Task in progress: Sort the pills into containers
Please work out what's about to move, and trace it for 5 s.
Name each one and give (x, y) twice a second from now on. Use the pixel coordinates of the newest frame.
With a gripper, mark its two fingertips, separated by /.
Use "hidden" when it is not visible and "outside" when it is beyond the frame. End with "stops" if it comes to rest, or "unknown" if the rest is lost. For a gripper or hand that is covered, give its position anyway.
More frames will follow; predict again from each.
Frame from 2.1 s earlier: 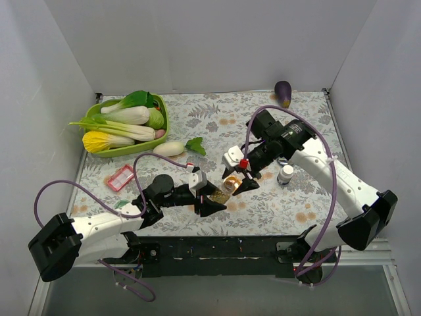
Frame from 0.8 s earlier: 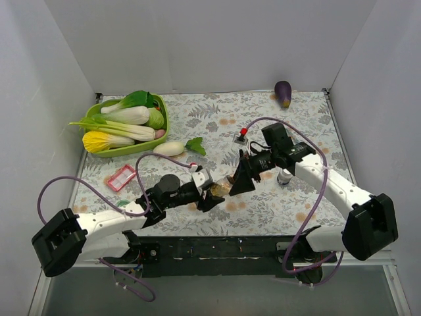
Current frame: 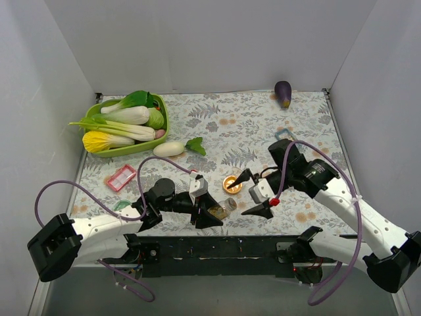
clear pill bottle: (223, 209) (223, 210) (220, 207) (219, 198) (220, 204) (222, 210) (220, 209) (216, 205) (216, 200) (219, 213) (221, 218)
robot's left gripper: (223, 211)/(223, 223) (224, 212)/(223, 224) (222, 209)/(223, 220) (219, 190)/(225, 202) (221, 204)/(224, 217) (223, 214)/(225, 226) (224, 212)/(225, 224) (214, 201)/(220, 212) (214, 202)/(219, 213) (219, 218)/(221, 230) (222, 220)/(223, 232)
robot's right gripper: (240, 213)/(227, 188) (232, 211)/(225, 199) (227, 210)/(224, 200) (223, 203)/(223, 189) (237, 203)/(225, 178) (235, 214)/(221, 197) (231, 211)/(225, 202) (226, 199)/(227, 195) (230, 192)/(226, 175) (238, 216)/(222, 193) (236, 224)/(221, 206)

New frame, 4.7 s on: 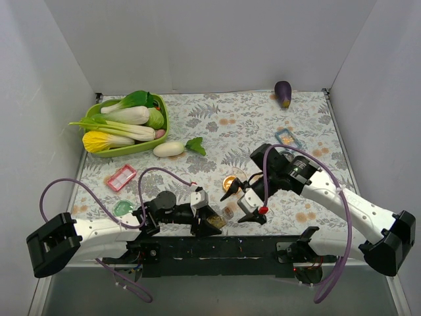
clear pill bottle: (220, 218) (221, 218) (218, 212) (216, 194) (215, 200) (220, 189) (230, 174) (282, 164) (315, 162) (312, 166) (312, 167)
robot's left gripper: (221, 220)/(222, 232) (222, 220)/(223, 232) (216, 209)/(221, 220) (212, 194)/(219, 204) (213, 200)/(219, 211) (214, 202)/(219, 213) (205, 180)/(220, 198) (198, 182)/(217, 193) (196, 185)/(216, 192) (197, 188)/(215, 191) (203, 197)/(211, 196)
robot's right gripper: (237, 222)/(220, 202) (231, 219)/(224, 210) (225, 211)/(222, 201) (226, 197)/(226, 185) (225, 204)/(219, 184) (222, 200)/(220, 193) (239, 170)/(240, 161) (296, 148)/(301, 141) (315, 161)/(321, 156) (311, 155)/(323, 143) (249, 163)/(250, 161)

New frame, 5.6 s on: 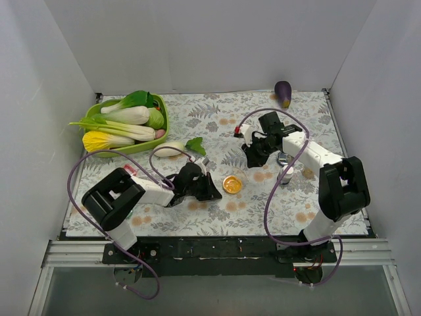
round orange pill container: (232, 184) (230, 186) (230, 186) (231, 186) (231, 186) (231, 186) (232, 186) hidden (235, 185) (257, 171) (267, 158)
robot's left gripper: (221, 196)/(221, 196) (224, 196)/(224, 196) (225, 195)/(226, 195) (223, 196)/(224, 196) (207, 191)/(212, 190) (191, 189)/(202, 188) (176, 185)/(191, 184) (171, 187)/(186, 186) stops
robot's right gripper: (247, 166)/(248, 166) (239, 178)/(240, 178) (235, 184)/(235, 184) (233, 187)/(233, 186) (228, 183)/(228, 183) (228, 186)/(229, 183) (228, 200)/(227, 181) (228, 199)/(222, 183) (226, 192)/(222, 180) (249, 178)/(246, 167) (263, 161)/(262, 150)

